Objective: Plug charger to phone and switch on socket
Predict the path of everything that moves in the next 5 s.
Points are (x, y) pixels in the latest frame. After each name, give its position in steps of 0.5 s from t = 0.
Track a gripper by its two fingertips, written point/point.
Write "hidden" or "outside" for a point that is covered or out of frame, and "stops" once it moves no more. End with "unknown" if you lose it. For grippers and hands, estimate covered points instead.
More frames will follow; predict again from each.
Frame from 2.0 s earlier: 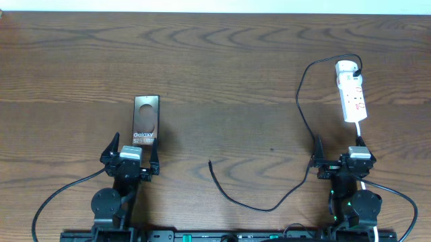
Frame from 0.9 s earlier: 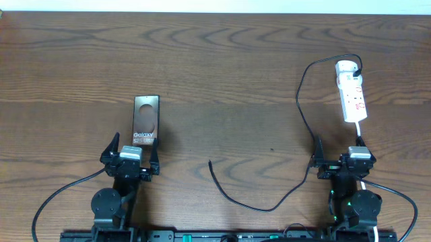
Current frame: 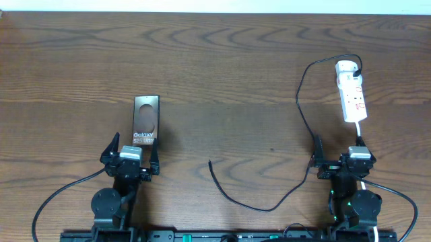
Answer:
robot's left gripper: (123, 135)/(156, 141) (120, 129)/(154, 135) (118, 73)/(151, 73) (136, 96)/(165, 93) (129, 103)/(160, 100) (130, 107)/(160, 105) (131, 113)/(160, 111) (131, 120)/(160, 118) stops

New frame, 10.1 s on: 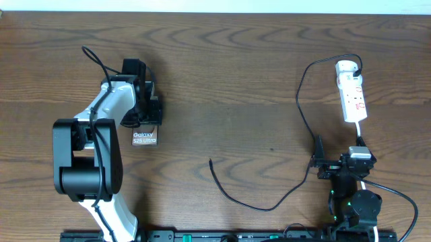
Galaxy phone: (145, 120) (154, 98) (165, 90) (163, 87) (161, 88) (159, 88) (156, 88) (153, 89) (152, 91) (161, 97) (174, 100)
robot's left gripper: (137, 121)/(158, 121) (146, 100)/(167, 97) (162, 96)/(166, 75) (165, 96)/(164, 71) (158, 97)/(161, 75) (158, 97)/(161, 75) (154, 98)/(159, 76) (151, 99)/(156, 77) (148, 100)/(154, 78) (155, 104)/(163, 82) (166, 106)/(174, 85)
robot's right gripper: (318, 137)/(356, 138) (318, 137)/(356, 138) (318, 137)/(356, 138) (318, 137)/(356, 138) (318, 137)/(356, 138) (317, 136)/(355, 138) (301, 122)/(334, 111) (243, 94)/(243, 82) (184, 96)/(192, 94) (177, 98)/(188, 96) (172, 105)/(182, 102)

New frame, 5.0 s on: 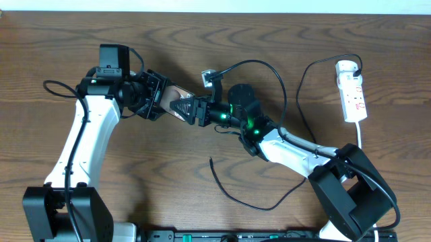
Galaxy phone: (174, 100) (178, 101) (178, 102) (181, 103) (182, 104) (198, 92) (224, 74) (240, 56) (205, 64) (185, 79) (182, 82)
robot's left gripper: (166, 106)/(174, 84) (171, 108)/(180, 86) (172, 108)/(182, 87) (174, 108)/(183, 87) (174, 108)/(184, 88) (173, 111)/(185, 84) (166, 97)/(179, 71) (162, 70)/(171, 52) (166, 72)/(167, 55) (166, 71)/(166, 52) (166, 71)/(165, 51)
robot's right gripper: (172, 105)/(182, 102) (176, 103)/(185, 102) (180, 102)/(187, 101) (181, 101)/(187, 101) (183, 101)/(185, 101) (184, 102)/(185, 102) (215, 82)/(215, 82) (248, 52)/(248, 52) (209, 70)/(209, 70) (190, 84)/(191, 84) (189, 84)/(189, 85)

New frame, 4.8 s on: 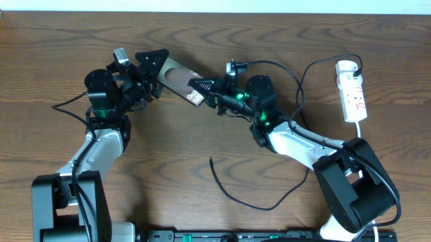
Galaxy phone: (182, 81) (181, 82) (177, 84) (177, 83) (177, 82) (177, 81) (177, 80) (161, 79) (147, 88) (123, 99) (107, 105)
robot's left gripper: (166, 71)/(166, 51) (166, 69)/(164, 52) (174, 69)/(172, 53) (172, 67)/(171, 54) (172, 65)/(171, 57) (171, 64)/(171, 59) (171, 62)/(171, 61) (158, 61)/(157, 60) (138, 68)/(138, 68) (122, 77)/(122, 77) (103, 82)/(103, 82)
robot's right gripper: (190, 84)/(190, 84) (189, 83)/(189, 84) (185, 86)/(185, 86) (185, 85)/(185, 85) (185, 84)/(185, 85) (186, 82)/(186, 83) (186, 81)/(186, 83) (184, 73)/(192, 88) (201, 77)/(228, 79) (207, 121)/(236, 113) (199, 164)/(219, 160)

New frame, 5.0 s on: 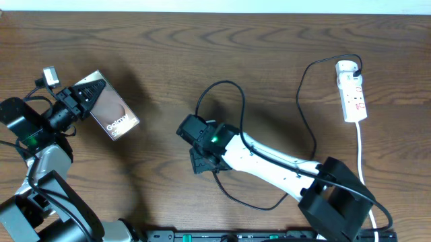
Galaxy phone: (107, 105) (107, 105) (107, 105) (107, 105) (107, 105) (110, 104) (114, 103) (117, 93) (119, 89) (121, 86) (121, 85)
black charger cable: (314, 152) (314, 152) (314, 152) (314, 152) (314, 152) (296, 149) (275, 147) (276, 150) (274, 147) (273, 145) (272, 143)
robot's left gripper: (103, 82)/(103, 82) (104, 83)/(103, 82) (104, 83)/(104, 82) (104, 83)/(104, 82) (104, 83)/(104, 82) (105, 84)/(105, 84) (114, 78)/(114, 78) (115, 68)/(115, 68) (112, 66)/(111, 65) (117, 61)/(117, 61) (117, 60)/(116, 60)
robot's right gripper: (199, 164)/(219, 160) (208, 167)/(215, 166) (208, 169)/(214, 168) (210, 167)/(212, 167) (211, 167)/(211, 167) (175, 150)/(175, 150) (161, 135)/(161, 135) (166, 137)/(166, 137) (159, 129)/(159, 129) (158, 126)/(158, 126) (158, 123)/(158, 123)

